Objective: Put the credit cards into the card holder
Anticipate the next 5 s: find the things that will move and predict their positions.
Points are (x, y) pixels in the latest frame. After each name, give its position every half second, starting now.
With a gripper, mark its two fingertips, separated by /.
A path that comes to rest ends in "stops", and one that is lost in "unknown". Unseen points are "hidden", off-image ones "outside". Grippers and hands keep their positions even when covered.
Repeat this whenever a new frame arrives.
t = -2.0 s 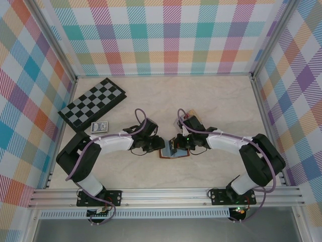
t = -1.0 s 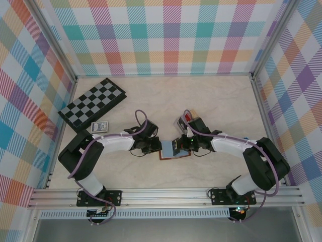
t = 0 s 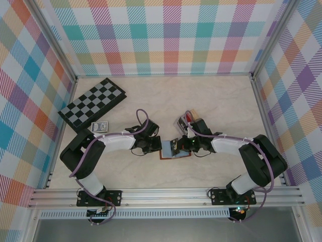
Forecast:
black credit card: (175, 147) (175, 148) (176, 148) (175, 148) (174, 148) (174, 148) (171, 149) (168, 149) stops
robot's left gripper: (160, 149)/(160, 149) (160, 149)/(160, 149) (160, 149)/(160, 149) (160, 149)/(160, 149) (160, 149)/(160, 149) (160, 149)/(160, 149) (160, 149)/(160, 149) (160, 149)/(160, 149) (158, 149)/(160, 149) (155, 139)/(163, 138) (171, 126)/(180, 123)
robot's right gripper: (177, 147)/(177, 147) (178, 148)/(178, 148) (177, 148)/(177, 148) (176, 149)/(177, 149) (175, 148)/(176, 149) (177, 147)/(180, 148) (175, 148)/(176, 148) (171, 149)/(173, 150) (178, 147)/(180, 147) (187, 129)/(193, 129) (193, 117)/(199, 118)

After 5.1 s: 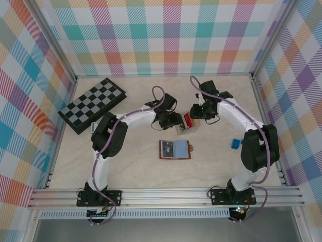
red credit card: (188, 120) (188, 121) (187, 121) (186, 122) (186, 122) (186, 122) (186, 121) (187, 116) (186, 112) (182, 112) (178, 122)
robot's left gripper: (172, 126)/(180, 123) (173, 126)/(177, 124) (173, 126)/(177, 125) (173, 126)/(176, 125) (173, 126)/(176, 125) (173, 126)/(176, 125) (172, 127)/(176, 126) (169, 123)/(176, 120) (175, 114)/(179, 108) (178, 111)/(179, 109) (173, 128)/(173, 128)
robot's right gripper: (193, 116)/(199, 116) (188, 119)/(191, 119) (186, 123)/(191, 121) (186, 121)/(191, 120) (187, 120)/(190, 119) (188, 119)/(189, 119) (187, 117)/(187, 117) (192, 114)/(192, 114) (189, 110)/(189, 110) (187, 109)/(187, 109) (190, 128)/(196, 132)

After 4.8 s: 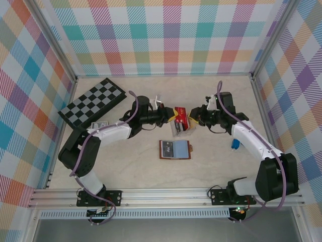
red credit card: (181, 115) (175, 131) (169, 148) (173, 148) (174, 149) (177, 150) stops
robot's left gripper: (177, 114)/(177, 114) (167, 147)/(167, 147) (168, 146)/(168, 146) (170, 147)/(170, 147) (172, 149)/(172, 149) (175, 149)/(176, 148) (173, 150)/(174, 150) (176, 150)/(177, 150) (171, 151)/(173, 150) (167, 151)/(170, 150) (166, 123)/(173, 121)
robot's right gripper: (189, 115)/(190, 117) (188, 144)/(196, 147) (185, 148)/(194, 150) (188, 148)/(192, 150) (189, 149)/(192, 150) (188, 149)/(191, 150) (188, 149)/(191, 150) (188, 149)/(191, 150) (189, 149)/(191, 149) (191, 144)/(196, 145) (192, 118)/(199, 119)

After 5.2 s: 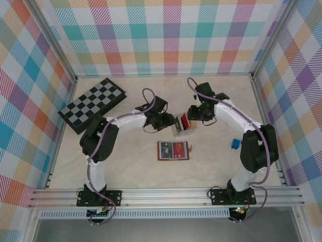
gold credit card: (191, 119) (191, 120) (189, 120) (189, 120) (189, 120) (189, 120) (189, 120) (190, 120) (189, 117) (188, 111) (186, 107)
robot's left gripper: (167, 126)/(173, 123) (169, 129)/(176, 125) (170, 129)/(174, 127) (170, 128)/(174, 127) (170, 128)/(174, 127) (170, 128)/(174, 127) (170, 128)/(174, 127) (170, 128)/(174, 127) (170, 128)/(174, 127) (165, 121)/(174, 118) (176, 109)/(181, 105)
robot's right gripper: (190, 117)/(198, 118) (190, 119)/(197, 119) (189, 118)/(197, 118) (189, 119)/(195, 118) (190, 119)/(195, 118) (190, 118)/(195, 117) (191, 118)/(193, 117) (192, 116)/(193, 116) (192, 113)/(192, 113) (191, 109)/(191, 109) (187, 105)/(187, 105)

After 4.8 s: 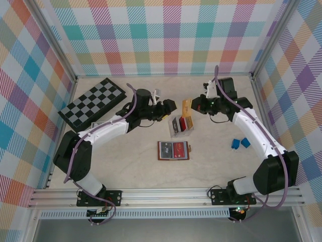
red credit card: (179, 150) (179, 150) (179, 150) (179, 150) (179, 150) (179, 150) (179, 149) (178, 148) (176, 147) (171, 149) (169, 150)
gold credit card: (187, 108) (185, 105) (184, 102) (184, 105) (182, 146) (185, 147) (187, 148) (186, 146) (181, 144) (183, 144) (184, 141)
robot's left gripper: (170, 112)/(177, 107) (180, 106)/(180, 105) (181, 103)/(181, 103) (178, 108)/(180, 105) (151, 142)/(159, 138) (154, 151)/(161, 149) (157, 151)/(160, 150) (158, 151)/(161, 150) stops
robot's right gripper: (190, 106)/(190, 106) (187, 103)/(187, 103) (186, 102)/(187, 103) (185, 105)/(185, 105) (182, 145)/(183, 145) (187, 147)/(187, 147) (187, 148)/(187, 148) (186, 146)/(187, 146) (180, 144)/(181, 144) (179, 145)/(180, 145) (190, 142)/(190, 142)

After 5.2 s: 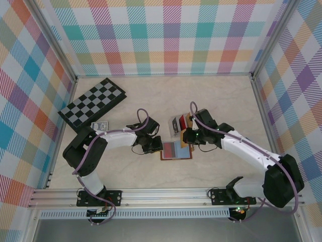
gold credit card: (185, 139) (178, 148) (177, 149) (177, 148) (176, 148) (176, 149) (177, 149) (175, 150) (175, 150) (173, 150) (170, 151)
robot's right gripper: (184, 139)/(184, 139) (178, 148)/(178, 148) (177, 149)/(177, 149) (178, 148)/(178, 148) (176, 148)/(176, 148) (177, 149)/(177, 149) (177, 149)/(177, 149) (175, 150)/(175, 150) (176, 149)/(180, 151) (176, 150)/(177, 151) (172, 151)/(174, 151)

